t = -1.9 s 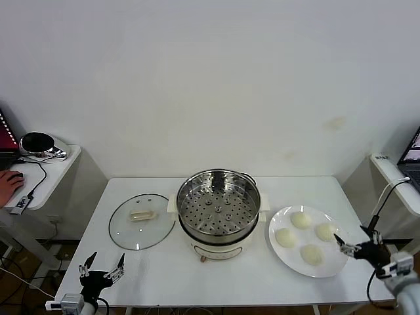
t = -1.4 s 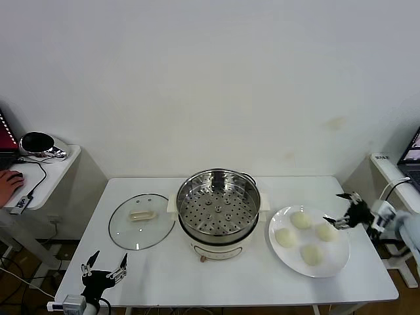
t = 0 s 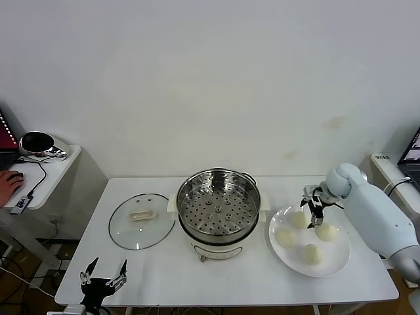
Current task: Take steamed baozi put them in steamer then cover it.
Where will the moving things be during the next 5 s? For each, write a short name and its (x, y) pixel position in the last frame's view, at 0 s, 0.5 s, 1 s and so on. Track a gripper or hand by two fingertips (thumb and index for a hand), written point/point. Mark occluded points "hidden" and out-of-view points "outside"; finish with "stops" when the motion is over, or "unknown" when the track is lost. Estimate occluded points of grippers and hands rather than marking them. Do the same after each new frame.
white baozi: (301, 220) (301, 220) (300, 219) (299, 211) (283, 188) (254, 170) (232, 176) (214, 182) (212, 188) stops
robot's right gripper: (303, 208)/(309, 229) (301, 210)/(306, 231) (301, 214)/(304, 227) (303, 208)/(305, 218) (280, 173)/(283, 183) (239, 168)/(247, 176) (217, 173)/(227, 176) (209, 183)/(219, 185) (207, 190)/(217, 192) (202, 187)/(223, 192) (210, 173)/(232, 183)

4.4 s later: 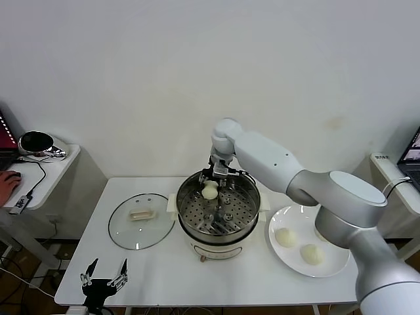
white baozi: (285, 238) (285, 238) (285, 238) (285, 238) (285, 238) (285, 238) (285, 238) (286, 237) (288, 233) (290, 204) (261, 182)
human hand: (1, 175)/(16, 172) (3, 174)/(20, 172) stops
robot's left gripper: (99, 259)/(127, 259) (100, 259)/(128, 260) (105, 258)/(133, 260) (108, 259)/(136, 261) (107, 261)/(135, 262) (109, 261)/(136, 263) (109, 263)/(136, 264) (109, 263)/(136, 265) (112, 262)/(139, 263) (114, 255)/(141, 257) (109, 250)/(137, 252)
robot's right gripper: (203, 189)/(221, 193) (208, 177)/(230, 185) (242, 158)/(258, 178) (292, 181)/(300, 204) (292, 210)/(298, 232) (286, 225)/(291, 247) (284, 227)/(289, 249) (286, 230)/(290, 248) (292, 228)/(294, 241) (296, 192)/(298, 206) (257, 174)/(259, 188)

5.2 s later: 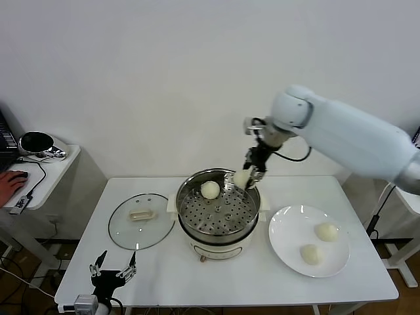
white baozi: (243, 179) (214, 196) (200, 208) (197, 212) stops
robot's left gripper: (107, 251)/(136, 252) (105, 249)/(133, 250) (107, 249)/(135, 249) (109, 250)/(137, 250) (110, 250)/(138, 250) (115, 251)/(143, 252) (116, 255)/(144, 257) (117, 259)/(144, 260) (117, 259)/(144, 261) (118, 261)/(145, 263) (119, 262)/(146, 263)
robot's right gripper: (238, 176)/(240, 190) (209, 195)/(212, 208) (201, 206)/(205, 218) (197, 203)/(202, 221) (208, 189)/(214, 210) (269, 178)/(277, 201) (310, 206)/(319, 230) (312, 228)/(321, 252) (308, 239)/(317, 262) (310, 244)/(319, 267) (310, 246)/(318, 268)

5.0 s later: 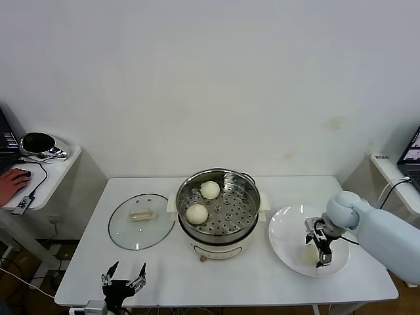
white baozi: (312, 254) (314, 250) (293, 215) (273, 181) (228, 192) (218, 212) (219, 221) (219, 224) stops
robot's left gripper: (119, 262)/(146, 263) (122, 262)/(149, 263) (125, 259)/(152, 261) (123, 256)/(150, 259) (117, 255)/(145, 257) (116, 254)/(144, 255) (117, 253)/(145, 254) (119, 254)/(147, 255) (120, 253)/(148, 253) (120, 250)/(148, 252) (126, 252)/(153, 255)
robot's right gripper: (310, 246)/(318, 268) (313, 243)/(319, 259) (309, 212)/(313, 225) (264, 174)/(274, 187) (215, 192)/(231, 198) (209, 216)/(225, 216) (212, 223)/(228, 222) (210, 229)/(228, 227) (206, 219)/(231, 218) (234, 173)/(256, 188) (306, 173)/(317, 197)

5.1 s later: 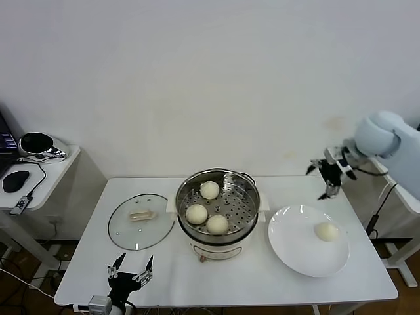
white baozi: (326, 232) (326, 232) (326, 232) (326, 232) (325, 232) (320, 219) (300, 199) (262, 182) (240, 187) (239, 193) (238, 199)
human hand: outside outside outside (5, 173)/(24, 172) (3, 174)/(20, 173) (3, 173)/(17, 171) (3, 173)/(15, 170) outside outside outside outside
robot's left gripper: (126, 253)/(153, 256) (126, 257)/(153, 260) (126, 260)/(152, 263) (126, 261)/(153, 264) (127, 261)/(153, 264) (130, 258)/(156, 262) (125, 253)/(152, 256) (120, 248)/(148, 252) (121, 244)/(149, 248) stops
robot's right gripper: (312, 179)/(322, 203) (329, 204)/(334, 227) (325, 218)/(330, 240) (324, 222)/(330, 244) (324, 224)/(328, 240) (323, 218)/(326, 233) (299, 187)/(302, 204) (255, 173)/(259, 190) (235, 184)/(238, 200) (236, 193)/(239, 208) (237, 196)/(239, 211)

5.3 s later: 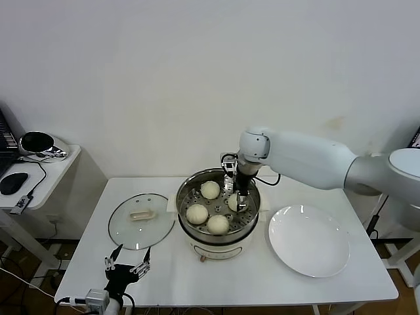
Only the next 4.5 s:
robot's left gripper: (123, 245)/(151, 248) (123, 242)/(150, 245) (126, 233)/(153, 236) (127, 221)/(153, 225) (115, 209)/(142, 217) (121, 205)/(135, 220) (131, 204)/(136, 220) (137, 201)/(140, 217) (138, 198)/(140, 213) (137, 195)/(140, 210)
robot's right gripper: (238, 192)/(240, 212) (241, 171)/(241, 193) (267, 134)/(252, 153) (319, 150)/(297, 156) (344, 202)/(322, 199) (347, 219)/(324, 215) (348, 226)/(324, 221) (348, 228)/(324, 223) (346, 230)/(323, 225) (345, 233)/(321, 228)

